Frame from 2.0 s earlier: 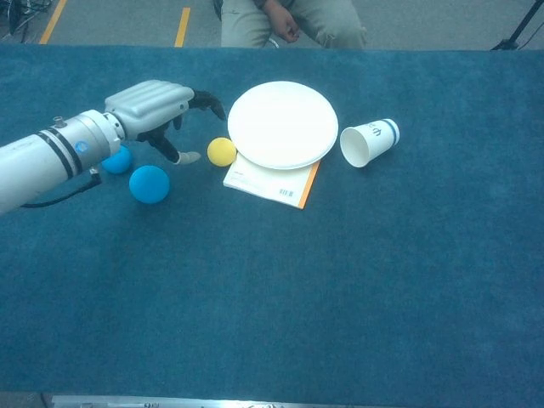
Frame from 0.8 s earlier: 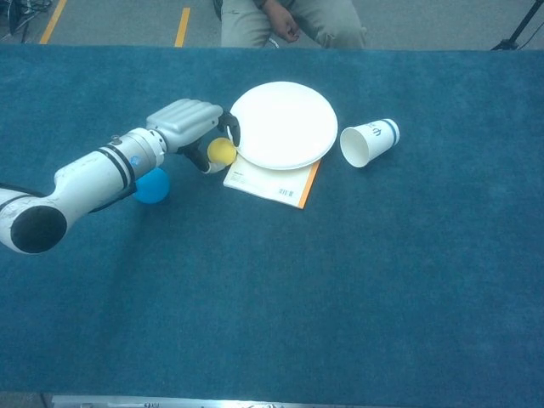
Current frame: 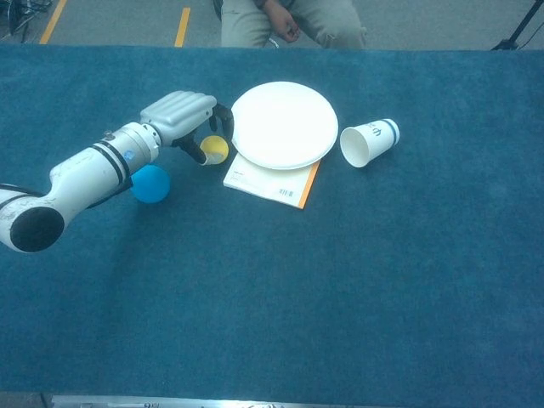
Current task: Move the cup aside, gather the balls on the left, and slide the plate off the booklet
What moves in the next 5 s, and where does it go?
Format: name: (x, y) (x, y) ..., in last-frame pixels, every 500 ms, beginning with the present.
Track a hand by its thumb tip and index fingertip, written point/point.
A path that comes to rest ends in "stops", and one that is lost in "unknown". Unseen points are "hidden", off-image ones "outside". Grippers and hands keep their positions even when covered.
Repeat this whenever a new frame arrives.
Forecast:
yellow ball: (214, 150) (207, 150) (200, 147) (200, 147) (200, 147) (200, 147) (198, 147) (174, 154) (155, 159) (148, 158) (148, 158)
left robot hand: (223, 157)/(230, 139) (195, 148)/(203, 132) (168, 131)/(177, 113) (195, 146)/(210, 122) (207, 156)/(223, 127) (207, 161)/(222, 136) (205, 161)/(214, 143) (200, 158)/(207, 143) (189, 153)/(196, 139) (176, 139)/(187, 121) (170, 158)/(197, 119)

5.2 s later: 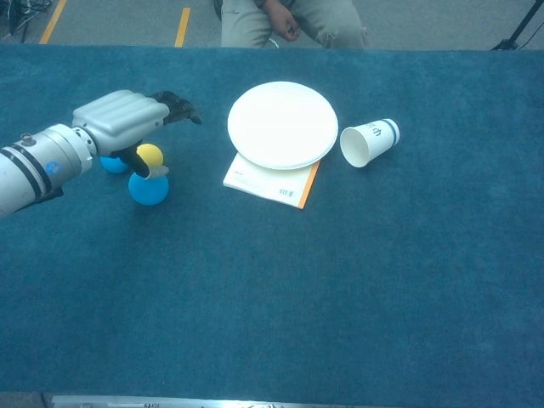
large blue ball: (149, 186) (149, 186) (146, 183) (137, 181) stops
left robot hand: (167, 169)/(201, 122) (168, 190)/(204, 134) (160, 180)/(192, 128) (145, 165)/(175, 109) (129, 123)/(148, 74) (76, 98)/(88, 48) (26, 97)/(33, 42) outside outside outside outside
right robot hand: outside outside outside outside outside outside (486, 116)/(439, 59) (419, 133)/(356, 84) (351, 161)/(276, 114) (307, 174)/(235, 133) (291, 178)/(226, 141)

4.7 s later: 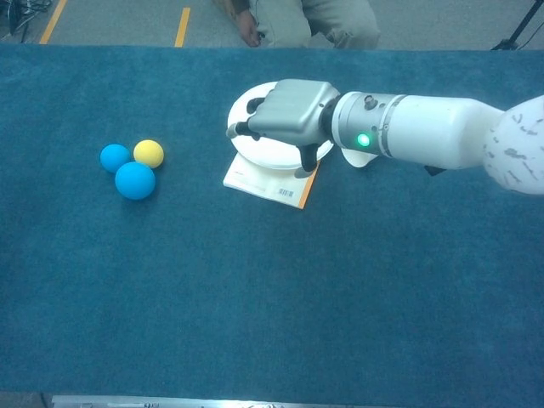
white paper plate: (283, 125) (283, 125) (283, 125) (283, 125) (284, 136) (285, 139) (285, 139) (287, 147) (298, 165) (300, 169) (300, 169)
white paper cup: (369, 142) (369, 142) (369, 142) (370, 142) (376, 143) (388, 147) (389, 150) (391, 150) stops
right robot hand: (297, 175)/(230, 136) (286, 181)/(223, 144) (296, 184)/(236, 150) (329, 186)/(272, 152) (362, 184)/(304, 148) (351, 180)/(292, 140) (334, 193)/(275, 156) (352, 199)/(294, 163) (389, 195)/(330, 157) (360, 181)/(298, 140) (313, 178)/(247, 135)

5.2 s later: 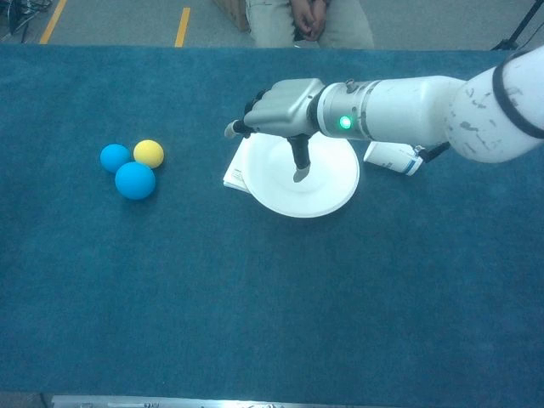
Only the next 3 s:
white paper plate: (300, 169) (300, 169) (301, 169) (327, 171) (341, 173) stops
white booklet with orange spine: (281, 152) (281, 152) (282, 152) (306, 155) (320, 157) stops
white paper cup: (394, 152) (394, 152) (394, 152) (414, 149) (426, 147) stops
right robot hand: (295, 179)/(227, 136) (275, 184)/(217, 139) (273, 187)/(220, 144) (294, 189)/(241, 146) (294, 178)/(241, 128) (340, 113)/(292, 41) (459, 65)/(428, 0)

